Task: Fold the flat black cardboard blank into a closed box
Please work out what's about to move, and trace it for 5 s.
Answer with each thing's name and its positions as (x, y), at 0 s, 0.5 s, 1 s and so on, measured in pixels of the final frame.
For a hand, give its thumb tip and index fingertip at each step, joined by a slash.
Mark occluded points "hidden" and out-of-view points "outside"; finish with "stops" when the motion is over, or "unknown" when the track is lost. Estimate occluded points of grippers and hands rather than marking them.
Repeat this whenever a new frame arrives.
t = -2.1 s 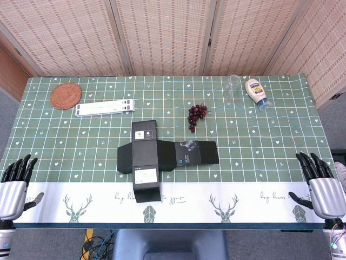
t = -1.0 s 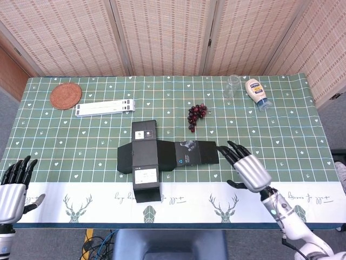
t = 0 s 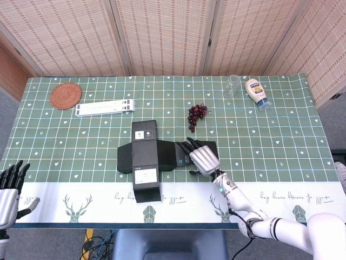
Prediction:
black cardboard box blank: (157, 158) (157, 158) (153, 154) (149, 149) (145, 149) (156, 143) (162, 151) (157, 166) (155, 170) stops
right robot hand: (190, 172)/(177, 143) (185, 167)/(172, 140) (179, 162)/(168, 142) (172, 158)/(161, 143) (172, 153)/(162, 139) (182, 151)/(173, 132) (185, 154)/(176, 136) (178, 162)/(169, 147) (175, 162)/(167, 146) (174, 156)/(168, 133) (180, 153)/(176, 120)

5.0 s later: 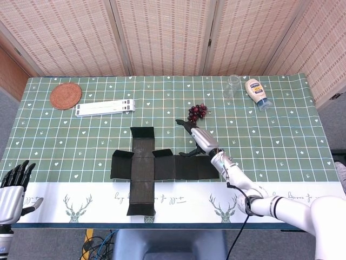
right robot hand: (180, 153)/(176, 120) (194, 170)/(181, 133) (188, 183)/(176, 148) (181, 183)/(170, 150) (182, 177)/(172, 145) (188, 172)/(175, 140) (187, 172)/(171, 143) (188, 171)/(172, 142) (189, 169)/(174, 141) (188, 168)/(174, 143) (186, 168)/(172, 144)

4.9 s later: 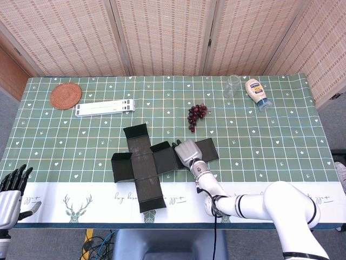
black cardboard box blank: (156, 164) (154, 165) (157, 166) (157, 167) (156, 168) (155, 169) (155, 170) (153, 170) (153, 170) (151, 171) (150, 172)
left robot hand: (41, 202)/(32, 168) (40, 203)/(31, 168) (52, 190)/(50, 159) (87, 176)/(92, 146) (113, 177)/(116, 147) (120, 182)/(118, 148) (126, 185)/(122, 151) (131, 186)/(126, 153) (134, 185)/(129, 153) (135, 186)/(131, 155) (136, 190)/(133, 157)
right robot hand: (187, 168)/(172, 144) (185, 168)/(171, 144) (187, 169)/(172, 144) (187, 170)/(172, 146) (185, 171)/(171, 147) (182, 170)/(167, 147) (179, 170)/(163, 147) (173, 169)/(157, 148) (167, 169)/(151, 150) (163, 170)/(147, 153) (161, 171)/(144, 155)

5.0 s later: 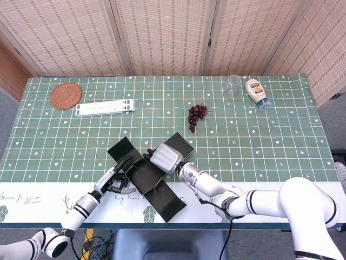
black cardboard box blank: (150, 172) (151, 173) (152, 174) (156, 175) (158, 174) (159, 171) (160, 171) (160, 171) (159, 172) (158, 170) (156, 167)
left robot hand: (136, 190)/(133, 157) (138, 189)/(135, 156) (141, 190)/(138, 154) (144, 190)/(141, 155) (144, 191)/(142, 156) (145, 190)/(143, 157) (146, 190)/(143, 158) (146, 190)/(143, 159) (145, 191)/(143, 159) stops
right robot hand: (161, 171)/(144, 155) (162, 171)/(145, 155) (161, 172)/(143, 157) (161, 171)/(144, 158) (160, 170)/(144, 157) (160, 169)/(145, 155) (159, 168)/(146, 155) (158, 169)/(145, 157) (156, 171)/(143, 159) (156, 172)/(140, 159) (155, 172)/(133, 157)

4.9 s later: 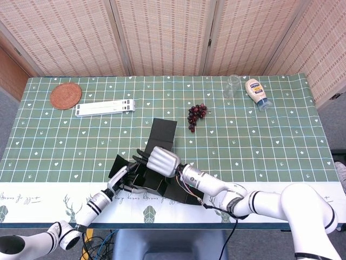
black cardboard box blank: (156, 167) (153, 166) (145, 160) (131, 145) (125, 138) (124, 138) (125, 143) (126, 151) (130, 158) stops
left robot hand: (146, 190)/(142, 161) (143, 189)/(138, 160) (136, 182)/(128, 155) (121, 168)/(111, 143) (114, 160)/(104, 136) (113, 162)/(105, 138) (116, 169)/(110, 143) (121, 177)/(116, 150) (126, 185)/(122, 157) (128, 186)/(124, 158) (129, 186)/(125, 158)
right robot hand: (155, 172)/(133, 157) (159, 172)/(135, 154) (168, 171)/(144, 148) (185, 170)/(163, 141) (184, 172)/(168, 146) (168, 168)/(150, 145) (154, 171)/(134, 150) (145, 176)/(126, 157) (141, 182)/(124, 166) (139, 183)/(121, 170) (138, 181)/(120, 169)

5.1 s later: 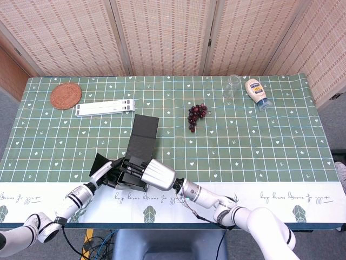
black cardboard box blank: (132, 159) (133, 159) (134, 159) (135, 159) (136, 160) (137, 160) (138, 160) (137, 160) (138, 160) (138, 159) (139, 157)
left robot hand: (129, 186)/(125, 158) (130, 187)/(126, 158) (131, 187)/(128, 157) (131, 188)/(129, 157) (132, 188)/(129, 158) (132, 189)/(130, 158) (133, 189)/(131, 158) (133, 188)/(131, 158) (133, 188)/(131, 159) (133, 187)/(132, 158) (133, 185)/(132, 156)
right robot hand: (138, 181)/(120, 169) (139, 181)/(123, 170) (140, 182)/(127, 172) (140, 183)/(129, 175) (141, 184)/(132, 177) (142, 185)/(135, 178) (143, 186)/(138, 180) (142, 185)/(136, 180) (142, 186)/(136, 181) (143, 185)/(136, 180) (144, 184)/(136, 178)

